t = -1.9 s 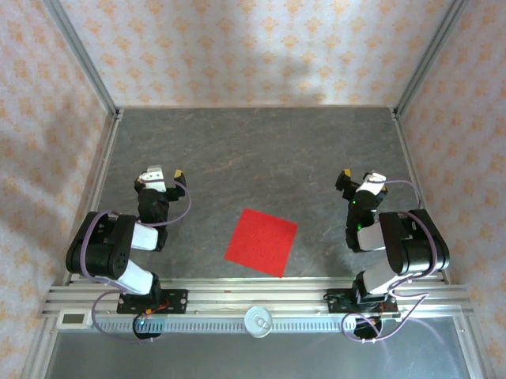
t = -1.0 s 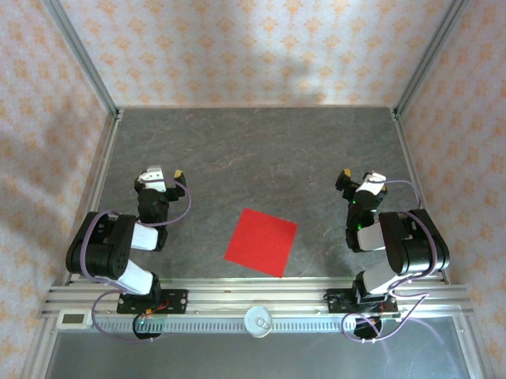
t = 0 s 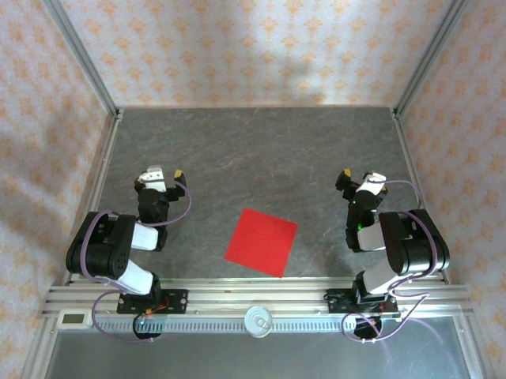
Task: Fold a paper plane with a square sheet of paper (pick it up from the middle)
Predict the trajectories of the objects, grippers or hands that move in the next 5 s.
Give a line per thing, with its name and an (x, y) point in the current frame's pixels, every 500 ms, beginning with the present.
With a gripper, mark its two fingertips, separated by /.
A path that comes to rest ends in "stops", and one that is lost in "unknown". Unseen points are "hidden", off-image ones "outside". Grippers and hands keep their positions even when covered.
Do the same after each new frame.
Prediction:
red square paper sheet: (261, 242) (261, 242) (261, 242) (261, 242) (261, 242) (261, 242) (261, 242) (259, 237) (251, 213) (247, 197) (247, 197)
robot's left gripper: (148, 175)/(176, 171) (148, 175)/(176, 171) (148, 175)/(176, 171) (149, 174)/(177, 171) (136, 171)/(165, 165) (136, 176)/(160, 165) (151, 191)/(172, 177) (164, 194)/(186, 184) (169, 195)/(191, 186) (175, 200)/(196, 191) (181, 204)/(199, 193)
robot's right gripper: (349, 171)/(375, 181) (349, 171)/(375, 181) (349, 171)/(375, 181) (349, 171)/(375, 181) (359, 157)/(384, 171) (329, 168)/(344, 179) (277, 211)/(290, 218) (269, 230)/(284, 236) (256, 202)/(271, 205) (246, 192)/(261, 193) (250, 205)/(263, 207)

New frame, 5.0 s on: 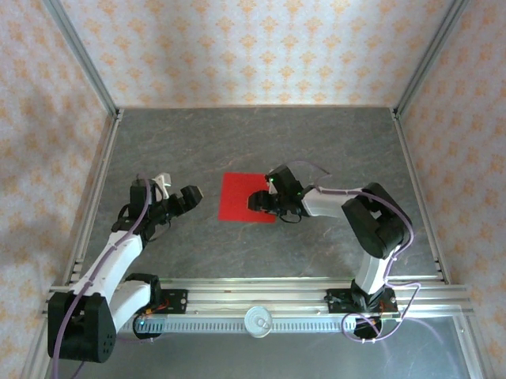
red square paper sheet: (247, 197) (252, 179) stops
robot's left gripper: (181, 204)/(199, 193) (189, 208)/(208, 199) (217, 189)/(240, 183) (234, 169)/(259, 165) (244, 170)/(268, 169) (238, 172)/(263, 173) stops
robot's right gripper: (250, 205)/(263, 207) (254, 188)/(267, 188) (264, 182)/(280, 184) (289, 191)/(310, 197) (300, 193)/(322, 201) (300, 192)/(321, 201) (299, 195)/(320, 203) stops

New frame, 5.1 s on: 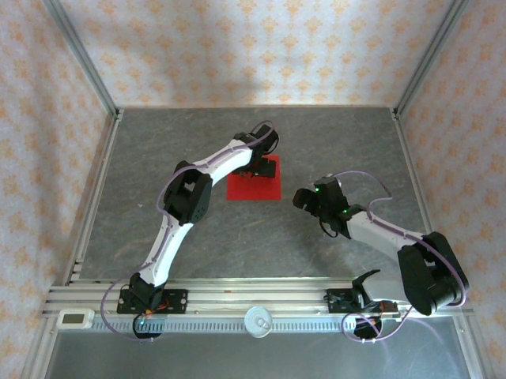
red square paper sheet: (254, 178) (254, 177) (256, 178) (261, 180) (273, 188) (274, 197) (268, 197) (266, 198) (261, 200) stops
robot's left gripper: (241, 172)/(266, 174) (243, 173)/(265, 174) (246, 173)/(262, 175) (251, 179)/(261, 180) (274, 177)/(282, 174) (267, 193)/(275, 190) (258, 194)/(269, 191) (250, 192)/(266, 191) (245, 192)/(261, 193) stops
robot's right gripper: (299, 198)/(320, 206) (299, 198)/(320, 206) (300, 196)/(321, 205) (303, 194)/(323, 206) (310, 184)/(325, 197) (304, 186)/(315, 197) (299, 193)/(307, 201) (295, 196)/(302, 203) (290, 199)/(295, 204) (282, 204)/(285, 206) (279, 201)/(281, 203)

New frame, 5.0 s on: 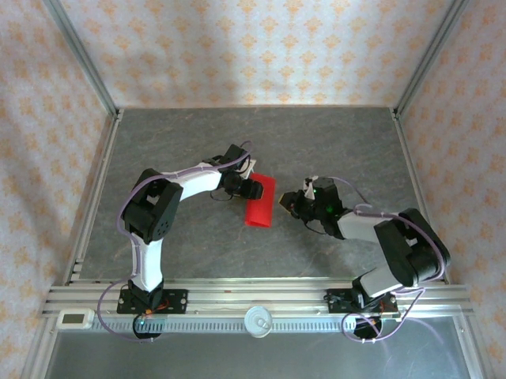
robot's right gripper: (278, 201)/(280, 203) (272, 199)/(273, 200) (267, 199)/(268, 199) (267, 201)/(268, 201) (269, 201)/(269, 201) (269, 202)/(270, 202) (269, 201)/(270, 202) (286, 186)/(289, 189) (296, 198)/(299, 201) stops

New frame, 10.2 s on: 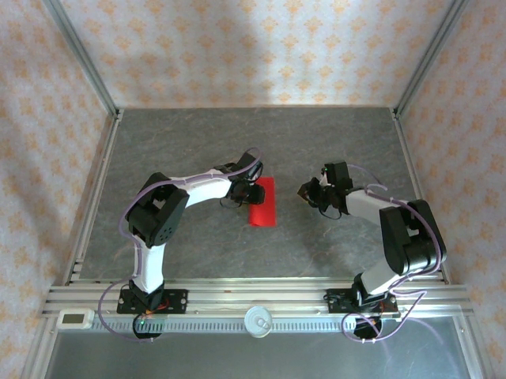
robot's right gripper: (298, 193)/(301, 195) (297, 194)/(300, 196) (297, 194)/(299, 197) (297, 194)/(299, 197) (296, 195)/(299, 197) (290, 198)/(292, 199) (289, 198)/(291, 199) (286, 197)/(288, 198) stops

